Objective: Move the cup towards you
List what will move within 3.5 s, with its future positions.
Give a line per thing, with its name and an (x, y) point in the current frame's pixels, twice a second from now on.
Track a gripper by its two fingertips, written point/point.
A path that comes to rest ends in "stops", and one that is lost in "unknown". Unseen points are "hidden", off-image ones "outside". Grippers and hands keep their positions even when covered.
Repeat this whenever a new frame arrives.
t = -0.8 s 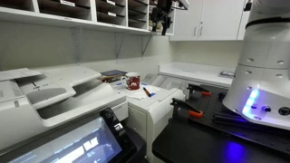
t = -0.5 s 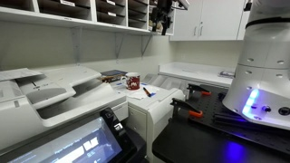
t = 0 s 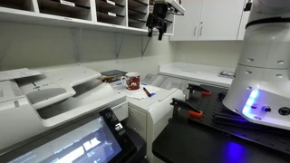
red and white mug: (132, 81) (132, 81) (132, 81) (132, 81) (130, 81) (129, 81) (131, 86) (132, 88)
gripper: (159, 40)/(150, 37) (149, 60)/(139, 60) (145, 73)/(135, 74) (141, 79)/(137, 80) (138, 80)/(137, 80) (135, 79)/(134, 79) (137, 83)/(136, 83) (138, 84)/(136, 85)

